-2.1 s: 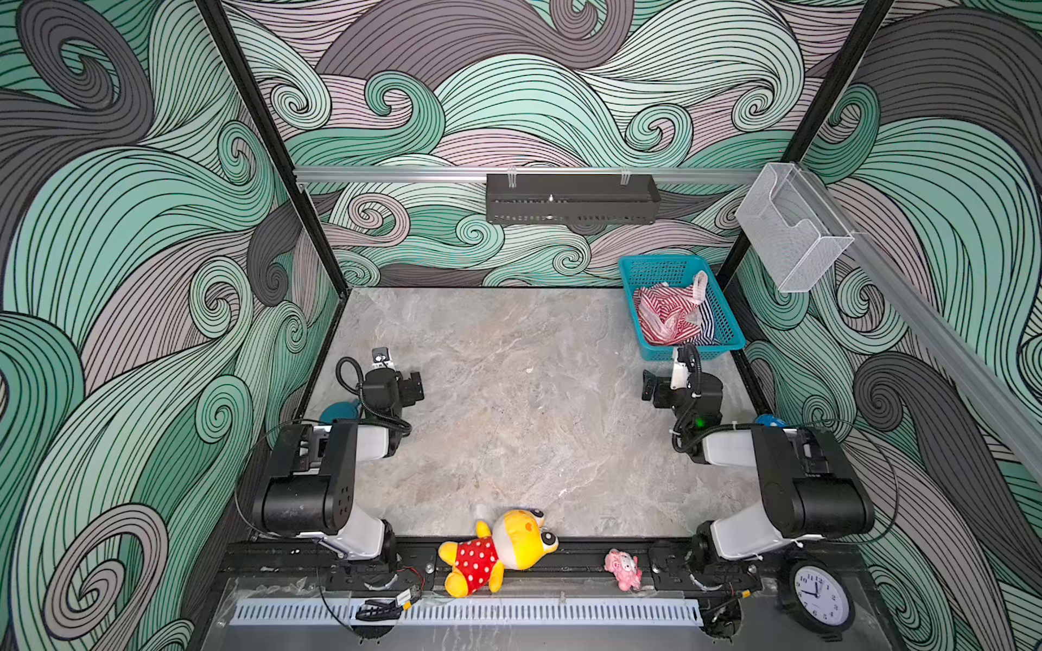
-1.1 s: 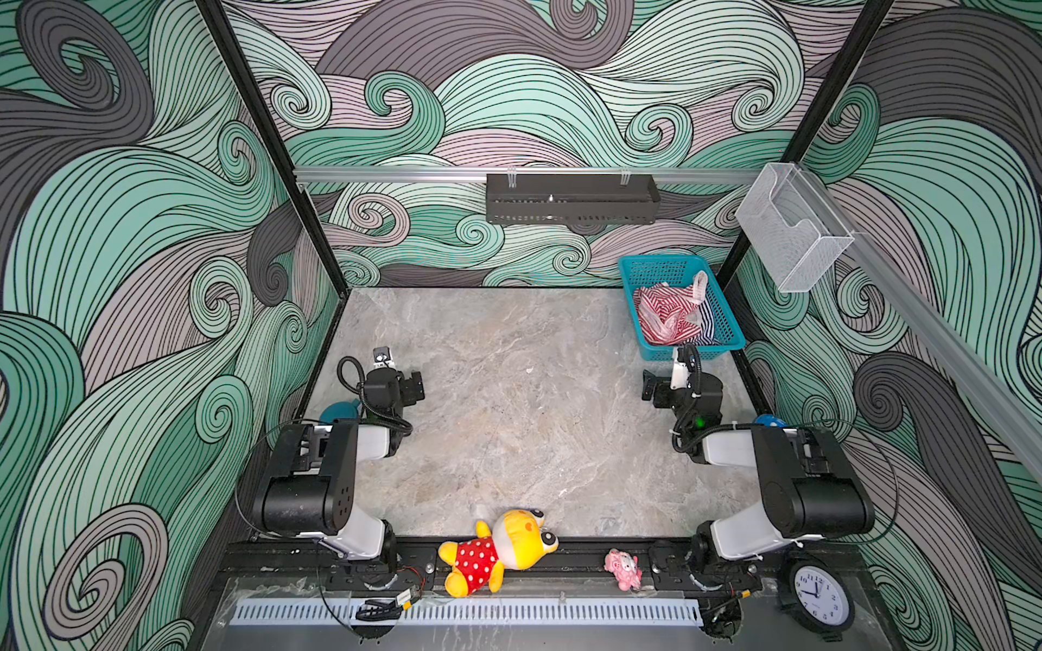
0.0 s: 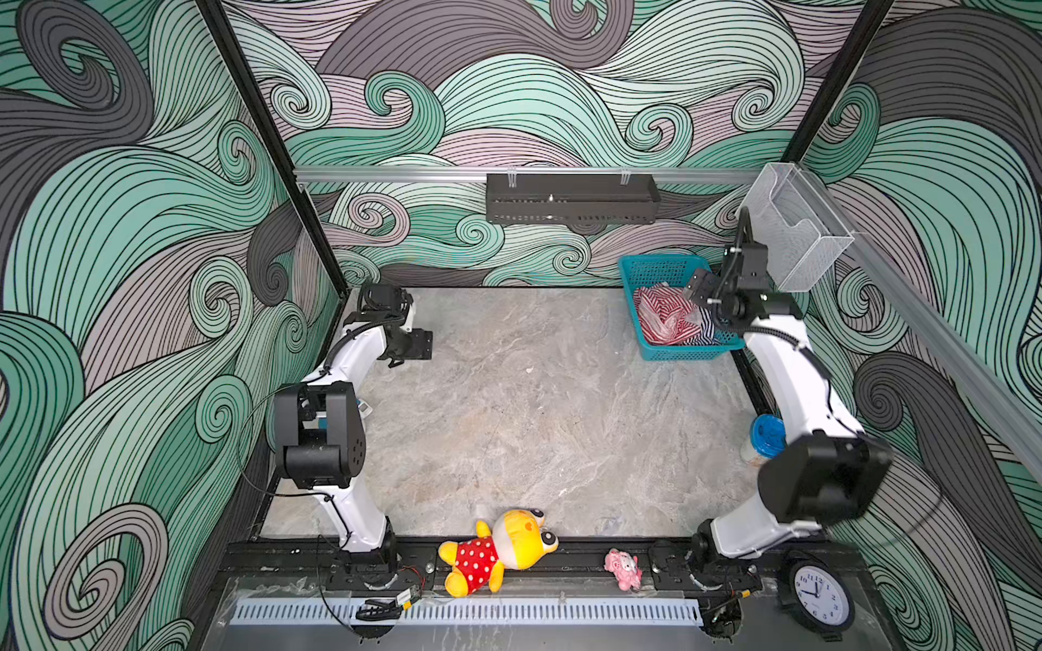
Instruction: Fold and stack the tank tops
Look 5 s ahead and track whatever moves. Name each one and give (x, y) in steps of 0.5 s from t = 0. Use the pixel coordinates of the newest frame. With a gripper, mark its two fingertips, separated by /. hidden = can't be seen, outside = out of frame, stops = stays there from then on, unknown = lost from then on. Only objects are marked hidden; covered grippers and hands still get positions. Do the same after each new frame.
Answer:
red and white striped tank top: (668, 312) (668, 312) (659, 299) (651, 285) (621, 292) (534, 362) (517, 378) (522, 379) (523, 378) (516, 356) (518, 358)
robot's left gripper: (400, 351)/(431, 351) (403, 372)/(435, 374) (401, 381)/(434, 383) (401, 375)/(433, 377) (400, 370)/(432, 373) (399, 373)/(431, 376) (419, 378)/(451, 381) (492, 401)/(515, 420) (491, 411)/(512, 430) (452, 345)/(475, 361) (443, 322)/(469, 336)
robot's right gripper: (695, 284)/(735, 304) (663, 304)/(689, 316) (669, 318)/(669, 318) (684, 255)/(684, 256) (657, 190)/(658, 190) (527, 248)/(528, 248) (528, 285)/(528, 285) (580, 309)/(581, 310) (592, 326)/(593, 326) (573, 360)/(575, 360) (493, 389)/(522, 393)

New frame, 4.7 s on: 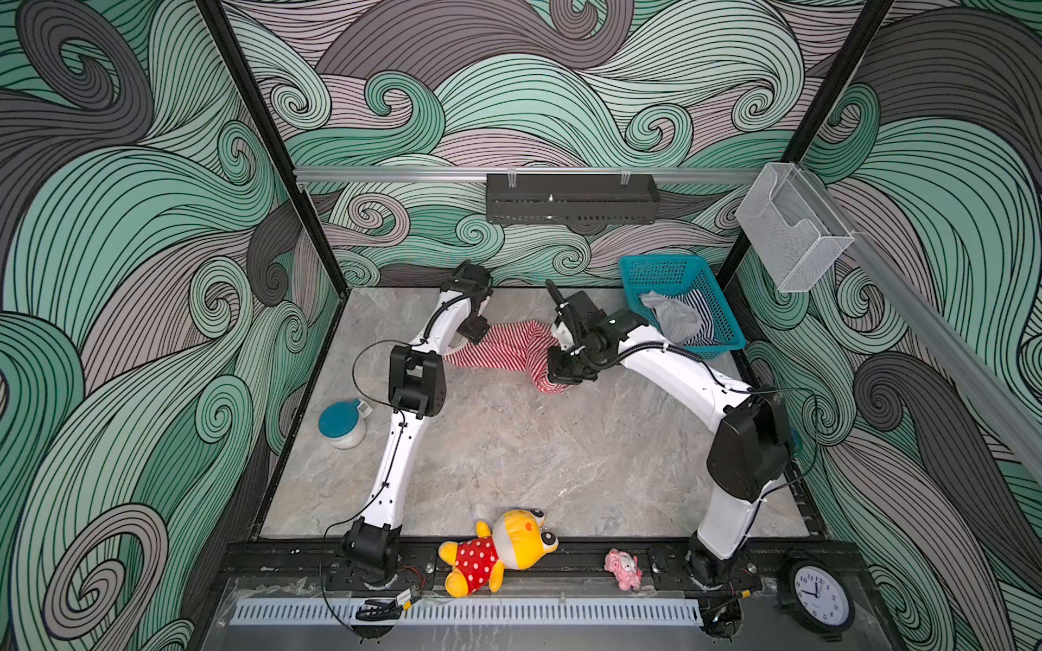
red and white striped tank top: (511, 348) (523, 364) (526, 368) (526, 368) (526, 368) (526, 368) (526, 368) (526, 368) (526, 368) (524, 367) (514, 360)
robot's left gripper: (452, 322)/(475, 338) (442, 318)/(470, 331) (475, 390)/(501, 405) (471, 407)/(497, 423) (467, 417)/(493, 433) (466, 420)/(492, 437) (469, 422)/(495, 439) (478, 439)/(503, 456) (492, 443)/(506, 451) (493, 443)/(494, 443) (441, 397)/(441, 397)
robot's right gripper: (547, 381)/(550, 381) (539, 364)/(565, 372) (575, 353)/(601, 363) (589, 346)/(605, 353) (588, 358)/(600, 362) (593, 361)/(594, 361) (593, 354)/(594, 354) (595, 362)/(595, 363) stops

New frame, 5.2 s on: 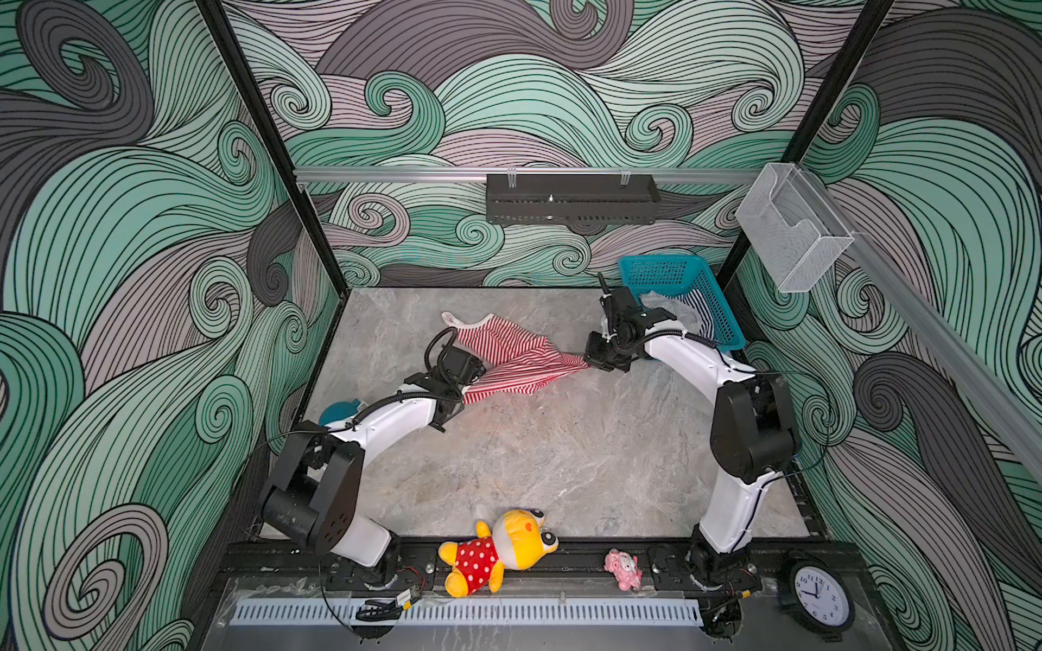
red and white striped tank top: (511, 358) (519, 379) (518, 381) (519, 381) (518, 378) (507, 360) (504, 344) (526, 319) (554, 311) (530, 298) (512, 280)
robot's left gripper: (433, 394)/(434, 395) (438, 425)/(448, 444) (427, 430)/(446, 449) (443, 435)/(457, 448) (449, 434)/(450, 435) (428, 391)/(428, 391) (425, 373)/(426, 374) (410, 250)/(410, 250) (384, 289)/(385, 289) (413, 258)/(414, 258) (398, 201)/(399, 201)
robot's right gripper: (590, 364)/(591, 364) (590, 399)/(591, 399) (590, 398)/(590, 399) (590, 395)/(590, 395) (588, 388)/(589, 388) (590, 352)/(590, 352) (602, 330)/(602, 330) (627, 238)/(627, 238) (683, 272)/(684, 272) (641, 244)/(642, 244) (629, 213)/(629, 213)

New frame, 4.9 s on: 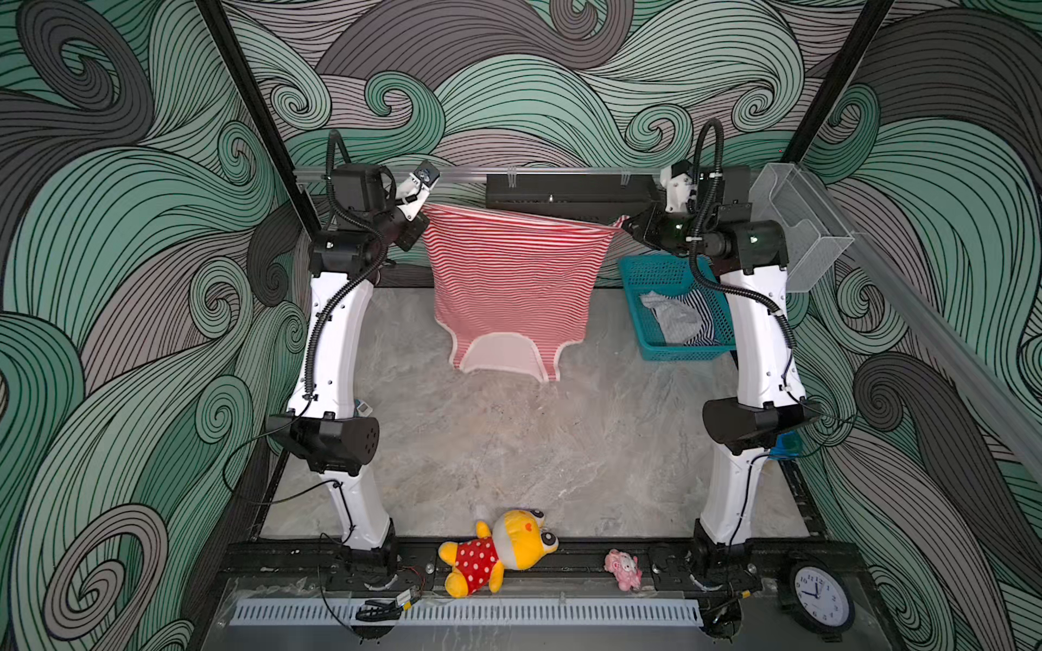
red and white striped tank top: (513, 288) (512, 279) (515, 325) (520, 345) (523, 330) (519, 339) (515, 337) (513, 347) (511, 358) (514, 377) (511, 392)
robot's left gripper: (410, 203)/(411, 203) (422, 323)/(423, 323) (435, 419)/(435, 419) (420, 334)/(420, 334) (390, 276)/(390, 276) (388, 244)/(389, 244) (393, 209)/(393, 209) (402, 299)/(402, 299) (421, 400)/(421, 400) (429, 452)/(429, 452) (410, 485)/(413, 490)
robot's right gripper: (627, 223)/(628, 223) (606, 295)/(606, 295) (611, 374)/(611, 374) (619, 331)/(620, 331) (668, 287)/(668, 287) (646, 242)/(646, 242) (621, 215)/(621, 215) (600, 275)/(601, 275) (609, 367)/(609, 368) (615, 425)/(615, 425) (612, 440)/(622, 446)

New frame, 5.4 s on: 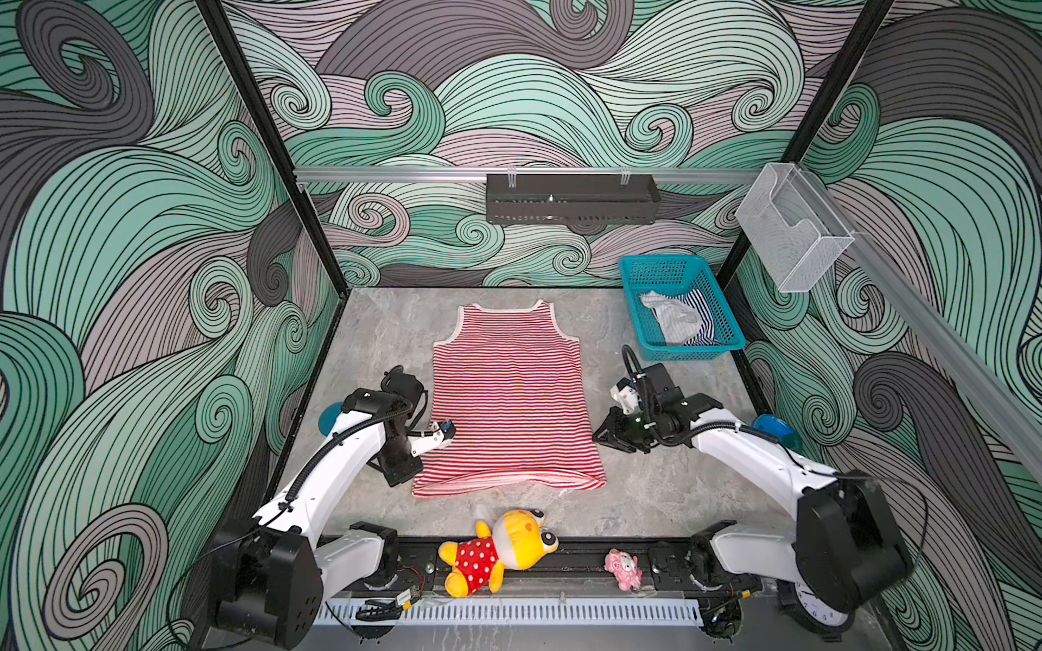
red and white striped tank top: (508, 404) (508, 404) (508, 404) (508, 404) (509, 404) (513, 403) (520, 396) (524, 392) stops
robot's left gripper: (406, 471)/(408, 476) (466, 443)/(469, 448) (486, 463)/(489, 468) (483, 495)/(484, 500) (480, 428)/(482, 431) (485, 359)/(488, 362) (484, 333)/(487, 336) (465, 339)/(468, 342) (452, 353)/(455, 356) (437, 390)/(441, 393) (443, 368)/(447, 370)
robot's right gripper: (593, 439)/(598, 441) (557, 442)/(561, 443) (551, 468)/(555, 469) (562, 487)/(566, 488) (579, 485)/(583, 487) (606, 450)/(611, 451) (611, 365)/(620, 366) (586, 422)/(598, 423) (600, 409)/(611, 412) (591, 337)/(602, 339) (578, 359)/(595, 361)

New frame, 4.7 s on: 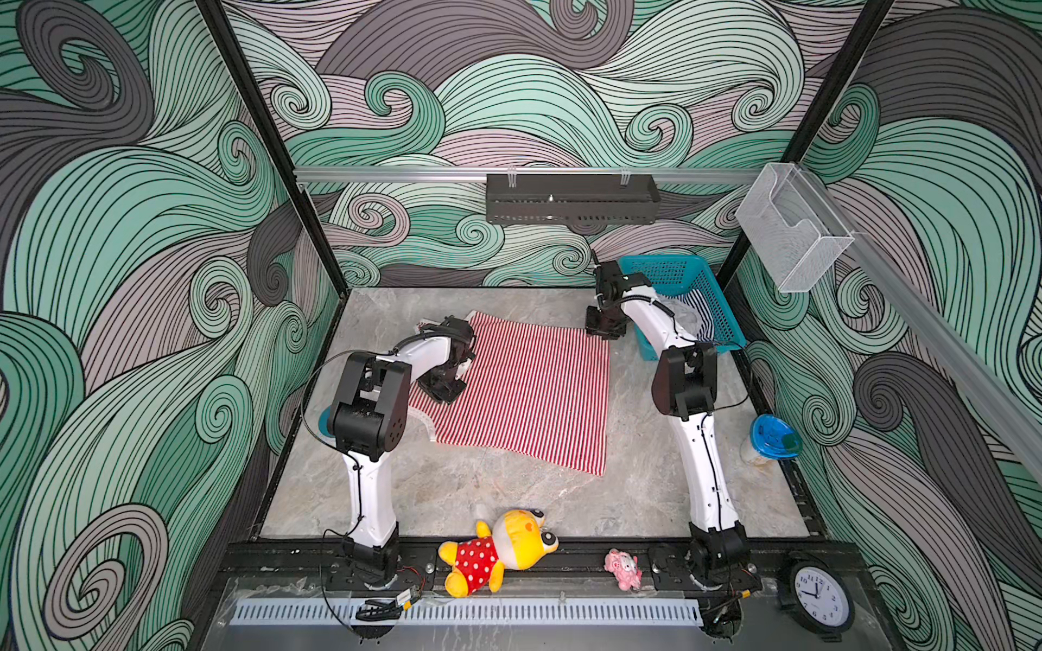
robot's left gripper: (435, 398)/(439, 401) (447, 365)/(450, 368) (446, 381)/(449, 384) (444, 393)/(447, 396) (444, 379)/(450, 383) (454, 423)/(462, 433) (454, 422)/(462, 432) (454, 422)/(461, 431) (452, 432)/(460, 443) (455, 438)/(462, 450) (456, 445)/(456, 445)
robot's right gripper: (588, 335)/(601, 338) (576, 391)/(594, 393) (573, 423)/(590, 426) (582, 393)/(598, 396) (587, 404)/(610, 408) (605, 445)/(627, 454) (612, 441)/(625, 449) (616, 442)/(622, 446) (617, 441)/(618, 442) (617, 433)/(617, 433) (617, 433)/(617, 433)

